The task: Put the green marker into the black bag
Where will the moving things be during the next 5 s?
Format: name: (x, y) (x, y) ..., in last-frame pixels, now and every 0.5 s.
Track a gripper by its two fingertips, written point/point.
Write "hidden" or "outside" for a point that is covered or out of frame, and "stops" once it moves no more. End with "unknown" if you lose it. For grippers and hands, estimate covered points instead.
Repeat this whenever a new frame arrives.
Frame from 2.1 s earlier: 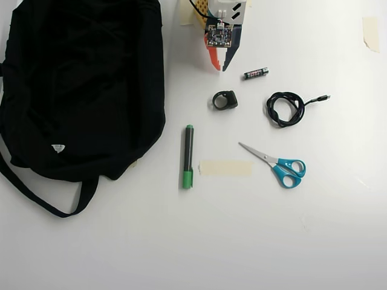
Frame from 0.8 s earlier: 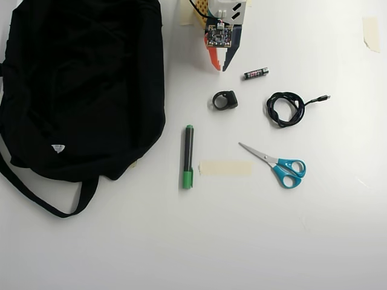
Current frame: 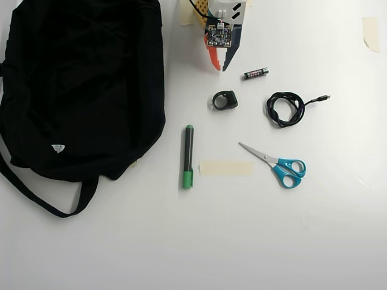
gripper: (223, 71)/(223, 71) (224, 72)/(224, 72) (226, 74)/(226, 74) (229, 91)/(229, 91) (229, 114)/(229, 114) (229, 135)/(229, 135) (234, 159)/(234, 159) (234, 171)/(234, 171) (235, 173)/(235, 173) (227, 174)/(227, 174) (226, 173)/(226, 173)

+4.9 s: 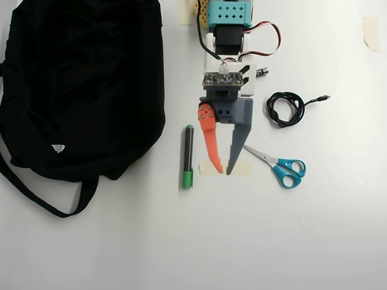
gripper: (227, 174)/(227, 174) (224, 163)/(224, 163) (222, 148)/(222, 148) (216, 139)/(216, 139) (222, 134)/(222, 134) (223, 132)/(222, 132) (223, 131)/(222, 131) (222, 131)/(222, 131) (218, 134)/(217, 134) (199, 137)/(199, 137) (187, 146)/(187, 146)

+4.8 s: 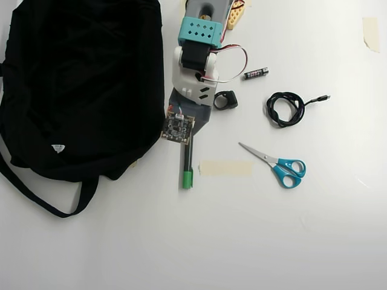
gripper: (190, 143)/(190, 143) (189, 147)/(180, 151) (196, 148)/(183, 156) (197, 143)/(178, 156) (197, 142)/(174, 157) (196, 144)/(165, 166) (203, 144)/(172, 167) (206, 143)/(172, 169) (203, 143)/(169, 168) (199, 139)/(163, 166) (199, 140)/(163, 168)

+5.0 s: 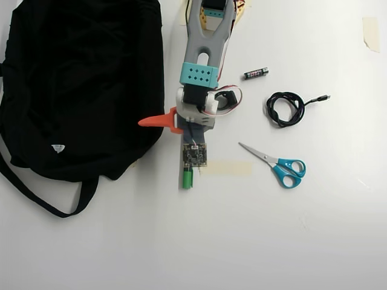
gripper: (199, 140)/(163, 168) (188, 140)/(151, 166) (188, 140)/(151, 167) (191, 140)/(156, 169) (196, 139)/(162, 173) (199, 139)/(164, 175) (200, 141)/(170, 173) (199, 150)/(177, 172) (201, 150)/(182, 171) (203, 151)/(186, 169) (203, 151)/(191, 164)

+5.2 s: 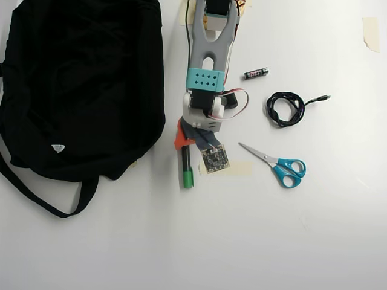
green marker: (186, 156) (187, 156) (190, 157) (198, 156) (200, 156) (200, 156) (200, 156) (201, 155) (203, 154) stops
gripper: (203, 151)/(192, 163) (203, 151)/(194, 161) (203, 154)/(196, 160) (203, 154)/(198, 158) (203, 155)/(200, 157) (203, 155)/(200, 158) (202, 154)/(200, 157) (202, 154)/(199, 157) (204, 153)/(201, 156) (210, 154)/(207, 156) (210, 154)/(207, 156)

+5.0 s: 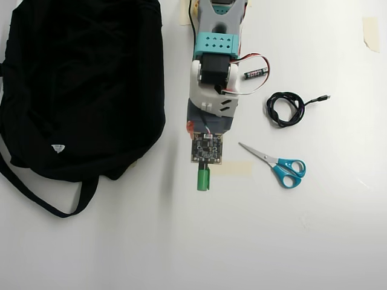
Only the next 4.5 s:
green marker: (205, 153) (211, 147) (213, 145) (214, 131) (200, 114) (178, 104) (153, 91) (118, 66) (86, 50) (80, 58)
gripper: (210, 154)/(207, 156) (215, 149)/(212, 151) (217, 148)/(214, 151) (219, 132)/(216, 135) (210, 118)/(206, 120) (181, 109)/(177, 111) (150, 96)/(146, 96) (118, 72)/(113, 71) (83, 54)/(79, 52) (80, 63)/(76, 61)

